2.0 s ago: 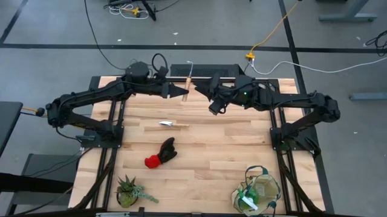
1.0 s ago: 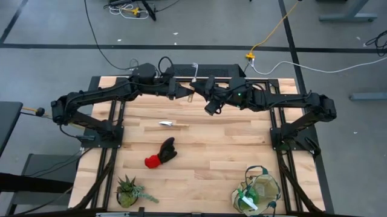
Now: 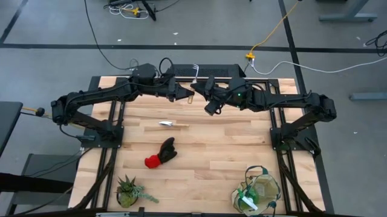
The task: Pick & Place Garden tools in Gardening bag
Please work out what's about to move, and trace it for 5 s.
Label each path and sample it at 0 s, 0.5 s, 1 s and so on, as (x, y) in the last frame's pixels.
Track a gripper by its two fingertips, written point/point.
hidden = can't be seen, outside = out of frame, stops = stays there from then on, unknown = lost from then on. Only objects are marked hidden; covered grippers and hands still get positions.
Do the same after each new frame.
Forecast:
wooden-handled hand rake: (193, 84) (193, 84) (193, 83) (194, 82) (197, 78) (198, 82) (202, 89) (213, 95) (233, 107) (240, 129) (246, 149)
robot's left gripper: (194, 95)/(194, 94) (194, 95)/(194, 94) (193, 94)/(195, 91) (190, 88)/(191, 85) (185, 80)/(186, 79) (186, 79)/(186, 80) (186, 84)/(186, 85) (189, 92)/(189, 92) (190, 98)/(190, 98) (191, 101)/(191, 101) (191, 102)/(191, 102)
robot's right gripper: (192, 88)/(191, 85) (192, 87)/(191, 86) (192, 87)/(191, 85) (192, 85)/(192, 83) (195, 81)/(195, 78) (195, 84)/(195, 80) (197, 89)/(198, 86) (210, 96)/(211, 92) (231, 108)/(231, 104) (241, 132)/(240, 128) (244, 151)/(242, 148)

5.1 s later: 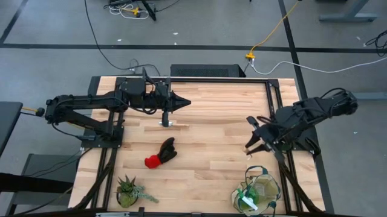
wooden-handled hand rake: (247, 153) (252, 169) (253, 181) (254, 185) (255, 188) (256, 192) (258, 194) (257, 196) (255, 197) stops
robot's left gripper: (191, 102)/(191, 102) (191, 104)/(191, 105) (190, 111)/(190, 112) (189, 112)/(189, 113) (189, 112)/(189, 113) (189, 112)/(189, 112) (190, 111)/(190, 112) stops
robot's right gripper: (246, 154)/(244, 151) (256, 172)/(253, 170) (256, 189)/(254, 187) (259, 194)/(257, 192) (260, 189)/(258, 187) (260, 191)/(258, 189) (264, 198)/(261, 196) (264, 199)/(260, 195) (267, 200)/(258, 193) (264, 198)/(255, 190) (253, 180)/(247, 170)

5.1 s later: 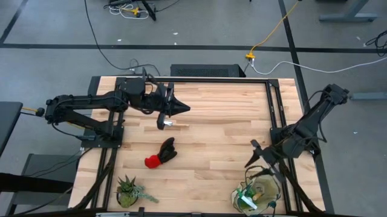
robot's left gripper: (190, 109)/(190, 109) (189, 107)/(189, 107) (181, 104)/(181, 104) (178, 104)/(178, 105) (179, 107)/(180, 111) (183, 109)/(184, 118) (180, 111)/(181, 119) (174, 114)/(175, 122) (169, 114)/(170, 122) (168, 116)/(169, 124) (171, 116)/(173, 124)
robot's right gripper: (252, 177)/(245, 168) (245, 165)/(240, 155) (241, 150)/(237, 140) (236, 140)/(234, 130) (235, 136)/(234, 125) (233, 136)/(232, 126) (232, 136)/(231, 126) (231, 133)/(231, 123) (230, 132)/(230, 122) (228, 133)/(228, 123) (225, 134)/(225, 124)

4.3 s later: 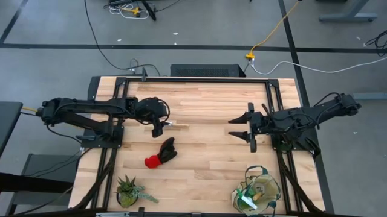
robot's left gripper: (168, 116)/(169, 123) (169, 116)/(170, 124) (174, 118)/(176, 125) (174, 118)/(175, 125) (177, 121)/(178, 128) (178, 122)/(179, 129) (178, 123)/(178, 130) (178, 125)/(178, 128) (178, 125)/(178, 128) (179, 122)/(179, 124) (182, 121)/(182, 124)

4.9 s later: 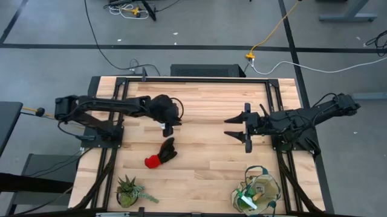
wooden-handled trowel: (175, 123) (180, 118) (185, 113) (190, 108) stops
robot's left gripper: (181, 121)/(181, 124) (188, 119)/(188, 121) (191, 113)/(191, 115) (194, 105)/(193, 108) stops
robot's right gripper: (224, 132)/(224, 122) (224, 126)/(225, 116) (224, 126)/(225, 115) (225, 125)/(225, 114) (226, 113)/(229, 103) (227, 109)/(230, 98) (227, 105)/(229, 94) (218, 103)/(220, 92) (203, 107)/(204, 94) (195, 105)/(195, 93) (191, 104)/(191, 92)

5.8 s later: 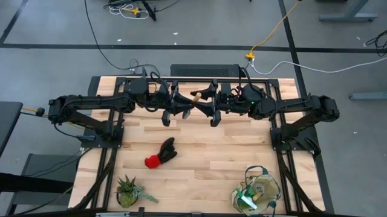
wooden-handled trowel: (192, 105) (192, 106) (192, 106) (192, 107) (192, 107) (194, 108) (203, 105) (212, 103) (227, 106) (238, 109) (242, 111)
robot's left gripper: (195, 103)/(194, 106) (195, 103)/(194, 106) (195, 105)/(194, 108) (195, 105)/(194, 109) (195, 102)/(194, 108) (190, 98)/(190, 107) (184, 96)/(184, 104) stops
robot's right gripper: (191, 102)/(191, 93) (191, 100)/(191, 95) (190, 99)/(191, 97) (190, 100)/(190, 97) (190, 99)/(190, 97) (192, 100)/(192, 98) (202, 98)/(202, 95) (209, 96)/(210, 93) (225, 99)/(225, 96) (239, 103)/(239, 99) (241, 111)/(240, 107)

